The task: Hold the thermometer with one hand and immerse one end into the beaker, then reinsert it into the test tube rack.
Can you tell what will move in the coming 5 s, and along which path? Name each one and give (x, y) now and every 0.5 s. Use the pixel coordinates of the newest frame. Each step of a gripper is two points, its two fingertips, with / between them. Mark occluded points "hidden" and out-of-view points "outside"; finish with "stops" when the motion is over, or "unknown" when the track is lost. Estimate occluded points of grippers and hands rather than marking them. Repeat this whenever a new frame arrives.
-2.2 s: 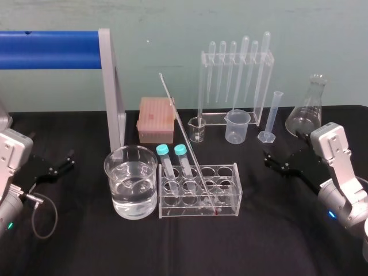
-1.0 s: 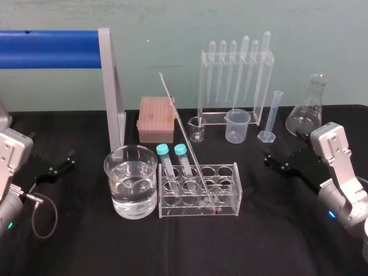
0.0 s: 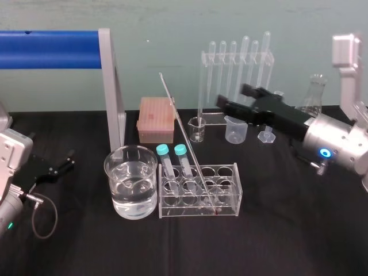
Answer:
glass thermometer: (189, 144) (189, 144) (189, 144) (189, 144) (189, 144) (188, 144) (187, 144) (186, 130) (186, 79) (165, 22) (121, 48)
robot's right gripper: (217, 97)/(240, 87) (172, 122)/(191, 104) (153, 121)/(173, 103) (153, 119)/(174, 101) (155, 116)/(171, 103) (162, 112)/(168, 107) (165, 110)/(167, 109) (164, 98)/(166, 97) (176, 51)/(178, 49) outside outside

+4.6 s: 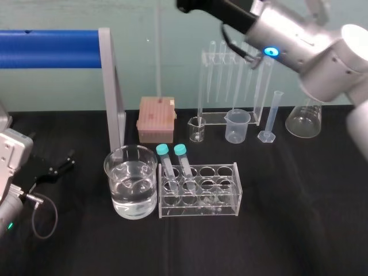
glass thermometer: (158, 13) (112, 57) (112, 86) (114, 113) (118, 128) (121, 131) (123, 131) (123, 132) stops
robot's right gripper: outside (94, 6)/(96, 4) (97, 56)/(99, 54) (99, 82)/(100, 80) (102, 96)/(103, 94) (103, 98)/(104, 96) (104, 98)/(105, 96) (104, 99)/(105, 97) (105, 100)/(106, 98) (105, 101)/(106, 99) (103, 103)/(105, 101)

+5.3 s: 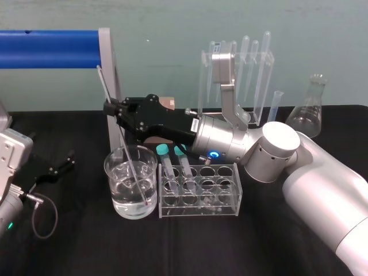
glass thermometer: (122, 135) (123, 136) (123, 136) (123, 137) (122, 139) (123, 139) (124, 123) (141, 53) (209, 40) (212, 96) (204, 116)
robot's right gripper: (104, 104)/(105, 102) (105, 105)/(106, 103) (104, 105)/(106, 103) (104, 106)/(105, 104) (104, 108)/(105, 106) (104, 109)/(105, 107) (104, 104)/(105, 102) outside (209, 2)/(210, 0) (203, 63)/(205, 61) (193, 81)/(194, 79)

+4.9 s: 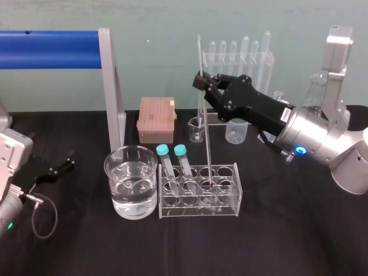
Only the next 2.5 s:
glass thermometer: (205, 112) (198, 133) (193, 138) (189, 142) (185, 146) (185, 146)
robot's right gripper: (195, 76)/(197, 74) (185, 99)/(186, 98) (176, 112)/(178, 110) (175, 112)/(178, 109) (169, 116)/(179, 103) (195, 87)/(219, 70)

